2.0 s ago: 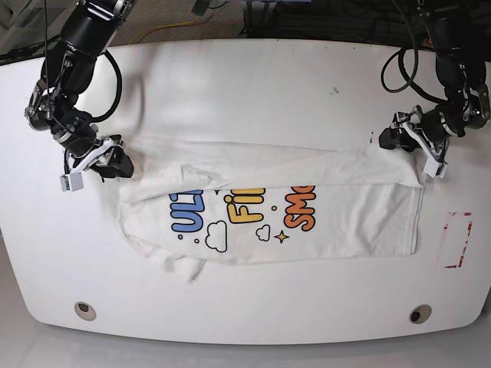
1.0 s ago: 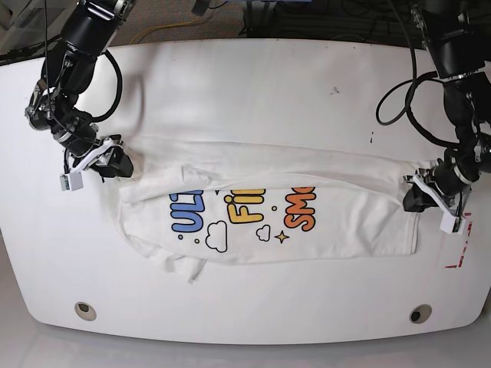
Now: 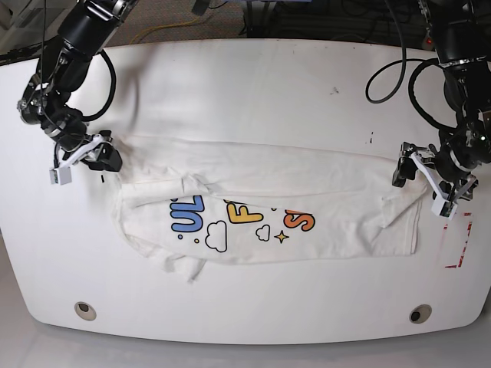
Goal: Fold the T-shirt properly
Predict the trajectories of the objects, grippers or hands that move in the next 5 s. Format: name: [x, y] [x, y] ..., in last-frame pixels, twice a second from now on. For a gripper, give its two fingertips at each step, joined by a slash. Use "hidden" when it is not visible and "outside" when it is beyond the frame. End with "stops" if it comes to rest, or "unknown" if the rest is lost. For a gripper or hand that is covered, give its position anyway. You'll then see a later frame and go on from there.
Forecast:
white printed T-shirt: [262, 202] [262, 203] [262, 200] [260, 187] [257, 170] [255, 151] [252, 133] stops
robot's left gripper: [432, 205]/[396, 193] [435, 187]/[403, 174] [436, 183]/[406, 175] [424, 172]/[422, 172] [436, 125]/[435, 124] [456, 104]/[443, 97] [451, 115]/[427, 101] [402, 130]/[380, 113] [409, 138]/[388, 122] [435, 166]/[414, 150] [440, 165]/[417, 150]
robot's right gripper: [120, 172]/[107, 171] [121, 156]/[104, 152] [127, 157]/[112, 152] [113, 144]/[112, 144] [108, 112]/[107, 112] [111, 91]/[98, 92] [116, 98]/[94, 101] [115, 103]/[93, 105] [115, 103]/[93, 105] [117, 102]/[95, 106] [122, 100]/[100, 104]

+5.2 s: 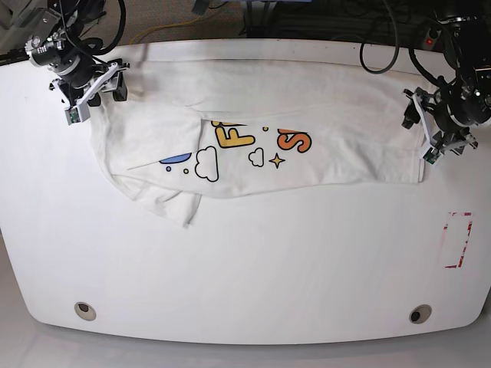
robot's left gripper: [429, 150]/[406, 134] [432, 116]/[411, 105] [431, 110]/[410, 97] [430, 101]/[409, 89] [442, 103]/[419, 91] [455, 125]/[431, 114] [459, 132]/[435, 122] [470, 147]/[440, 136] [465, 163]/[435, 159] [447, 163]/[419, 159] [418, 174]/[408, 171]
robot's right gripper: [122, 101]/[100, 104] [99, 106]/[77, 107] [103, 100]/[82, 99] [85, 113]/[65, 113] [97, 146]/[76, 149] [136, 205]/[116, 210] [156, 208]/[137, 213] [175, 208]/[167, 210] [168, 208]/[168, 209] stops

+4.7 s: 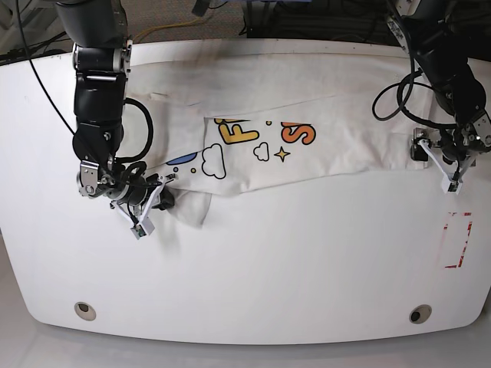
white printed T-shirt: [257, 123] [259, 128] [262, 132] [268, 123] [274, 115] [275, 103] [273, 93] [272, 91] [272, 91] [265, 112] [266, 121]
robot's left gripper: [443, 164]/[416, 160] [414, 173]/[413, 172] [421, 180]/[420, 179] [428, 175]/[427, 174] [442, 161]/[440, 161] [446, 144]/[444, 143] [447, 122]/[432, 113] [465, 137]/[444, 127] [454, 86]/[435, 75] [426, 114]/[408, 104] [428, 151]/[409, 139]
robot's right gripper: [170, 205]/[169, 205] [167, 208]/[167, 209] [151, 224]/[151, 225] [125, 214]/[124, 215] [125, 166]/[124, 167] [124, 119]/[123, 120] [135, 104]/[109, 114] [148, 113]/[118, 125] [165, 113]/[137, 122] [144, 138]/[120, 140] [136, 144]/[111, 147]

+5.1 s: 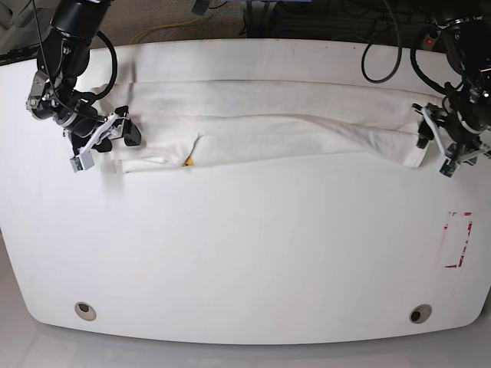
robot's left gripper: [437, 161]/[417, 150] [450, 171]/[431, 166] [421, 170]/[403, 166] [406, 175]/[405, 175] [416, 191]/[415, 190] [444, 146]/[434, 141] [476, 147]/[454, 137] [423, 171]/[401, 158] [422, 142]/[402, 127] [438, 137]/[420, 124] [458, 165]/[437, 153]
robot's right gripper: [135, 145]/[111, 149] [137, 145]/[112, 149] [139, 145]/[114, 148] [141, 138]/[117, 142] [142, 138]/[117, 142] [141, 138]/[116, 142] [141, 138]/[117, 142] [145, 139]/[121, 142] [144, 138]/[120, 141] [138, 142]/[112, 147] [123, 159]/[91, 169]

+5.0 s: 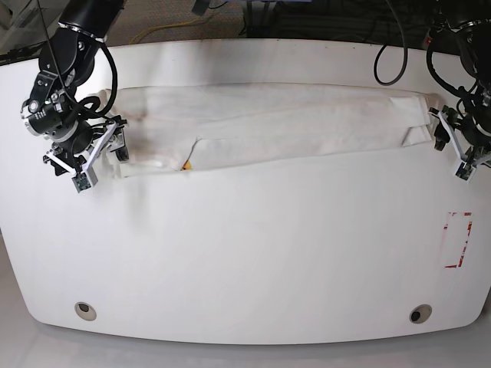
white printed T-shirt: [265, 126] [265, 126] [264, 126] [263, 126] [259, 128] [255, 130] [249, 130] [242, 131] [233, 131] stops
robot's left gripper: [458, 165]/[437, 153] [459, 132]/[432, 126] [435, 122]/[411, 119] [421, 119]/[418, 119] [433, 135]/[430, 134] [371, 148]/[368, 146] [305, 148]/[303, 146] [277, 141]/[276, 138] [261, 159]/[246, 133] [338, 166]/[322, 148] [356, 128]/[353, 126]
robot's right gripper: [123, 159]/[91, 169] [143, 144]/[111, 154] [145, 137]/[114, 147] [144, 139]/[113, 149] [152, 130]/[123, 137] [155, 131]/[128, 136] [155, 131]/[128, 136] [155, 132]/[128, 137] [155, 133]/[128, 138] [156, 136]/[127, 142] [111, 160]/[76, 157]

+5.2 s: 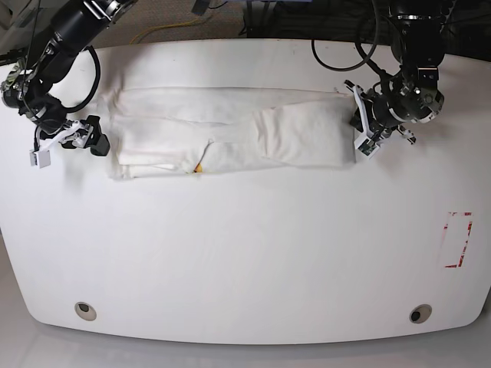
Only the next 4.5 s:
white printed T-shirt: [230, 131] [229, 132] [221, 131] [218, 130] [236, 133] [251, 136] [258, 140] [261, 141] stops
robot's left gripper: [356, 132]/[353, 130] [357, 136]/[354, 134] [358, 135]/[355, 132] [333, 132]/[330, 129] [326, 137]/[323, 134] [325, 136]/[323, 134] [325, 136]/[322, 134] [325, 136]/[322, 134] [341, 157]/[338, 155] [386, 159]/[383, 157]
robot's right gripper: [103, 154]/[76, 147] [133, 150]/[111, 144] [131, 140]/[129, 139] [121, 143]/[119, 144] [197, 146]/[196, 146] [253, 155]/[251, 156] [268, 157]/[266, 158] [315, 157]/[289, 165] [307, 147]/[280, 164] [258, 144]/[232, 156]

